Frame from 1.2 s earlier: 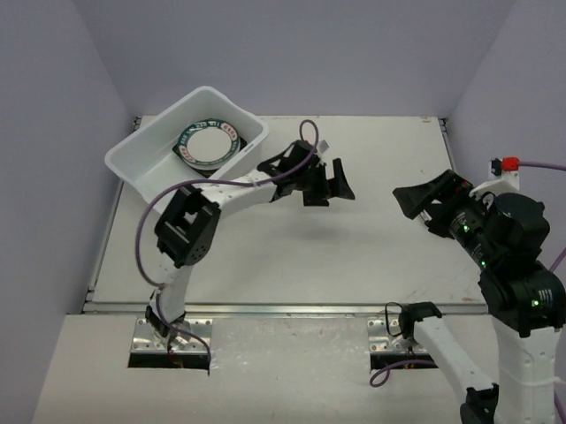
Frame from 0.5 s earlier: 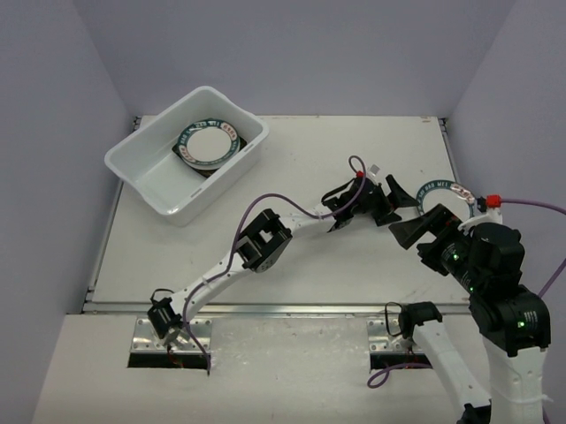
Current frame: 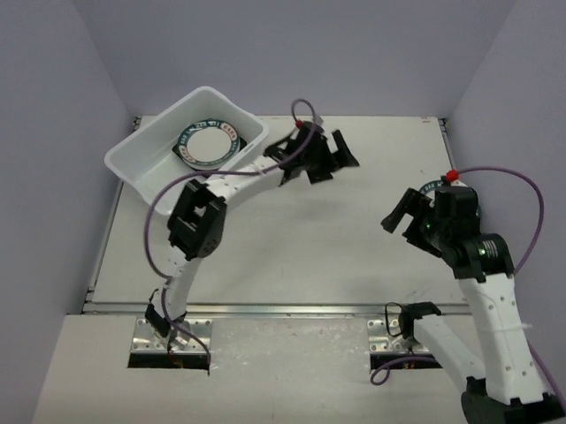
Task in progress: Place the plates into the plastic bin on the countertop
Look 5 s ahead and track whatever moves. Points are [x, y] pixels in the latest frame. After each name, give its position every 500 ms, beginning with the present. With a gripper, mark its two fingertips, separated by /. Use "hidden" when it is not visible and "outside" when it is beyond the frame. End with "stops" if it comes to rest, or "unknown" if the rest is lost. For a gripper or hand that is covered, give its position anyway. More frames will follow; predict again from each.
white plate with green lettered rim: [448, 208] [448, 208] [449, 207] [453, 206] [391, 176] [301, 162] [276, 176] [256, 148] [211, 133] [210, 138] [209, 141]
robot's left gripper: [334, 175]/[358, 164] [246, 163]/[274, 158] [229, 199]/[258, 199] [227, 209]/[257, 210] [227, 201]/[257, 201] [230, 166]/[253, 155] [254, 186]/[255, 185] [235, 159]/[236, 158] [197, 133]/[197, 133] [192, 154]/[209, 135] [173, 154]/[194, 135]
robot's right gripper: [385, 221]/[415, 237] [402, 207]/[434, 203] [403, 204]/[426, 189] [423, 204]/[426, 203] [401, 189]/[401, 189] [303, 183]/[303, 183] [283, 204]/[283, 204] [284, 219]/[289, 185] [298, 208]/[329, 188] [312, 200]/[345, 187] [302, 203]/[336, 192]

